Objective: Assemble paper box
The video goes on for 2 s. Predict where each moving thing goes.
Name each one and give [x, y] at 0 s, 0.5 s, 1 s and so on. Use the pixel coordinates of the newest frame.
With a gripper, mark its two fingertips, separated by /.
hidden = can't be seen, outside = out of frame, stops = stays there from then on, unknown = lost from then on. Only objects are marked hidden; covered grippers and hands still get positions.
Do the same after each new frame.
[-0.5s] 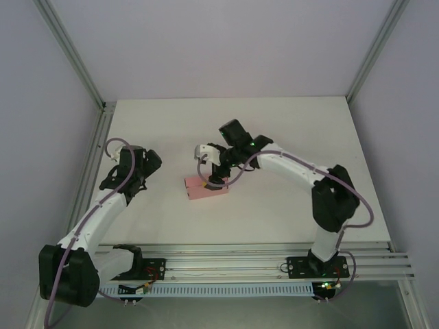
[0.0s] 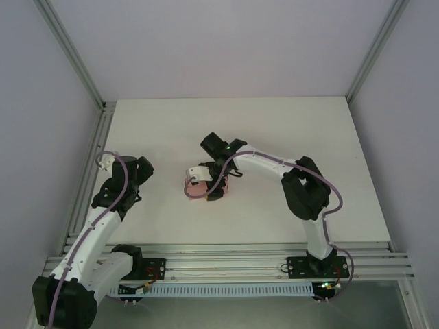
pink paper box: [207, 186] [222, 173] [235, 165] [237, 173] [237, 173]
robot's left gripper: [119, 178]/[142, 163] [116, 179]/[139, 165] [115, 181]/[138, 166] [114, 180]/[137, 166] [122, 165]/[146, 156]
robot's right gripper: [208, 195]/[202, 177] [215, 174]/[213, 164] [233, 173]/[234, 161] [238, 189]/[244, 163] [295, 150]/[320, 153]

